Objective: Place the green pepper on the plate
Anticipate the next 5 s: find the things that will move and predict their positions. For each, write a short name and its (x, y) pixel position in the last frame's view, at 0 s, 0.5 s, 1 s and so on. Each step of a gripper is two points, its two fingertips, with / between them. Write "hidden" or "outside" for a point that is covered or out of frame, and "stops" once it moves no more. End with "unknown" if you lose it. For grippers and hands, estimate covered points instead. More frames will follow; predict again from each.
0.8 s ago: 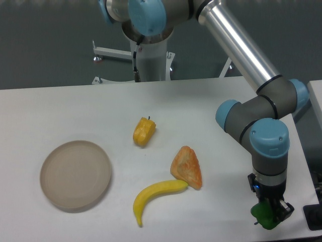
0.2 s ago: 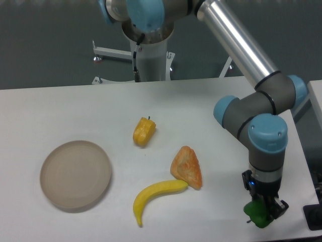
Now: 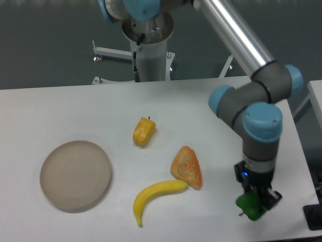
green pepper: (251, 205) (203, 170) (134, 164) (88, 167) (71, 173) (70, 174) (70, 174) (70, 173) (71, 172) (73, 172) (74, 171)
gripper: (260, 208)/(252, 199) (213, 170)/(204, 164) (136, 152)/(127, 147) (91, 170)/(83, 164) (78, 173)/(70, 168) (77, 175)/(69, 169) (77, 174)/(69, 169) (77, 174)/(69, 168) (78, 173)/(69, 167) (85, 176)/(65, 161) (113, 170)/(88, 156)

